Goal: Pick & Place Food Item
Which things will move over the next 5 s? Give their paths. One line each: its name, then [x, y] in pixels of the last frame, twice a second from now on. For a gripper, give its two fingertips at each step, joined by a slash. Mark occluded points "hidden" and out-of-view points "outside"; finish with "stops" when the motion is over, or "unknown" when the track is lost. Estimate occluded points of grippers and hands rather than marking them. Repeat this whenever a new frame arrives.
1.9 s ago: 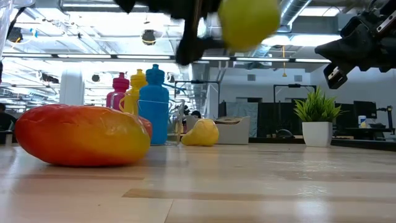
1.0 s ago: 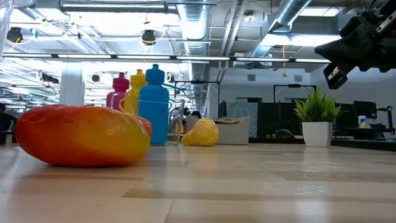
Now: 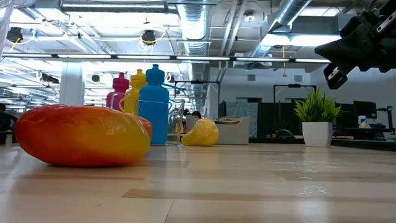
large clear plastic bin: [6, 22] [6, 22] [8, 33] stops

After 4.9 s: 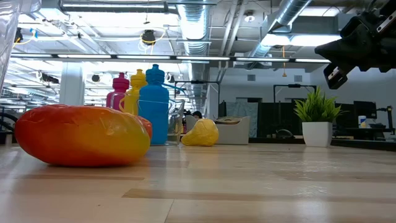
robot's left gripper: outside outside outside outside outside outside outside outside outside outside [182, 20]/outside

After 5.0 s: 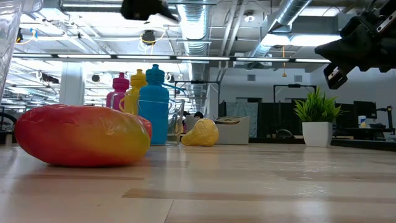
yellow pear: [202, 133] [202, 133] [202, 133] [202, 133] [203, 133] [209, 132] [250, 120] [310, 86] hidden hidden hidden
robot's left gripper: [182, 20]/outside [204, 37]/[222, 18] [210, 84]/[224, 81] [205, 114]/[219, 116] [202, 122]/[214, 124] [205, 125]/[214, 128] [234, 121]/[250, 116] [334, 11]/outside outside outside outside

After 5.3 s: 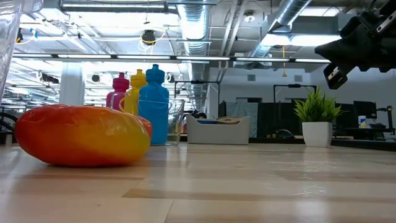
large clear plastic bin: [10, 41] [10, 43] [11, 48] [12, 52] [13, 58] stops
robot's left gripper: outside outside outside outside outside outside [188, 41]/[204, 9] [161, 57]/[182, 45] [135, 90]/[162, 89] [128, 90]/[163, 87] [117, 119]/[159, 116]

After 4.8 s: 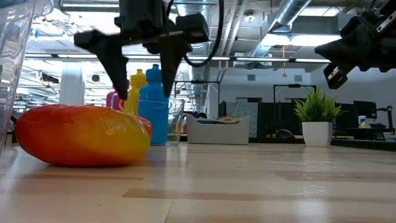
small orange-red fruit: [130, 131] hidden hidden [130, 131] [133, 132] [137, 132] [154, 111] [196, 48] hidden hidden hidden
robot's left gripper: [124, 99]/[164, 96] [100, 148]/[145, 146] [103, 158]/[148, 154] [111, 148]/[151, 145] [112, 147]/[152, 145] [113, 147]/[151, 145] [139, 143]/[166, 137] outside outside outside outside

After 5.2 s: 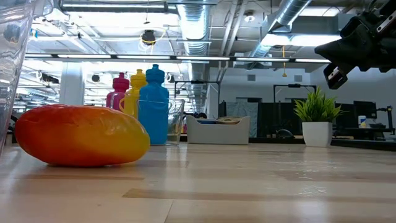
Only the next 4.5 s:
robot's left gripper: outside outside outside outside outside outside outside outside [169, 13]/outside outside

